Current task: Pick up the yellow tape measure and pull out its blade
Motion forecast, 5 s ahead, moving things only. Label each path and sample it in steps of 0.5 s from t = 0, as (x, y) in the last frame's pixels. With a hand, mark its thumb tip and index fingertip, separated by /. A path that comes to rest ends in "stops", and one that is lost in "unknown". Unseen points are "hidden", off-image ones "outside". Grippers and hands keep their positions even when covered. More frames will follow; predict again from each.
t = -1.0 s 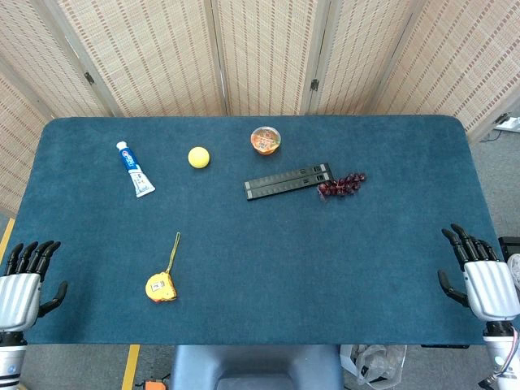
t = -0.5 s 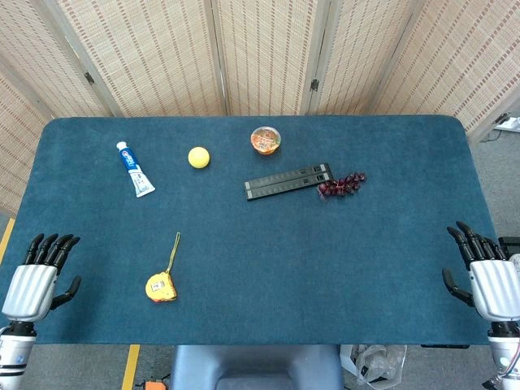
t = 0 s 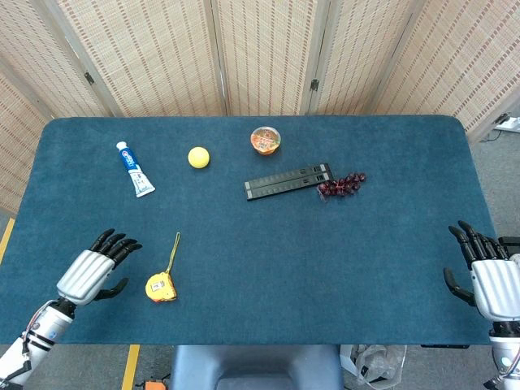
yellow tape measure: (161, 288) (161, 288) (161, 288) (163, 284) (166, 276) (167, 274) (167, 273) (169, 262) (179, 241) (200, 227) (216, 227)
left robot hand: (127, 279)/(142, 245) (151, 291)/(173, 262) (154, 299)/(178, 269) (157, 297)/(179, 267) (156, 288)/(176, 257) (156, 285)/(175, 255) (157, 284)/(174, 259) (161, 273)/(175, 247) (171, 254)/(184, 224) (192, 241)/(205, 209) (208, 242)/(221, 209)
right robot hand: (446, 268)/(449, 226) (447, 268)/(450, 227) (445, 269)/(449, 227) (445, 268)/(448, 227) (447, 268)/(451, 227) (446, 269)/(450, 227) (445, 269)/(449, 227) (428, 265)/(427, 223) (371, 251)/(363, 216) (303, 236)/(293, 216) (259, 230)/(252, 217)

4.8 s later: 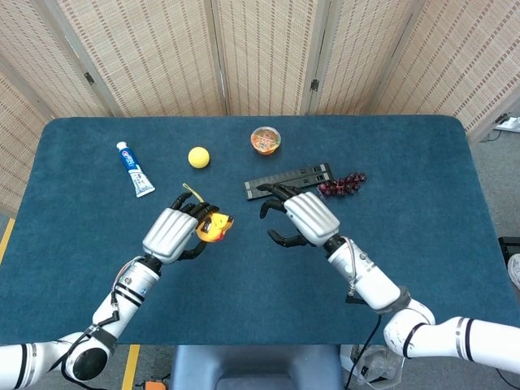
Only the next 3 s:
yellow tape measure: (214, 227) (219, 228) (219, 229) (219, 229) (216, 228) (202, 226) (182, 225)
left robot hand: (206, 241)/(219, 209) (211, 243)/(224, 210) (211, 243)/(224, 210) (210, 243)/(224, 212) (208, 242)/(221, 211) (195, 239)/(207, 209) (176, 239)/(186, 209)
right robot hand: (269, 232)/(262, 217) (245, 227)/(238, 217) (240, 228)/(236, 219) (238, 227)/(236, 221) (241, 227)/(240, 222) (253, 227)/(253, 222) (282, 228)/(284, 224)

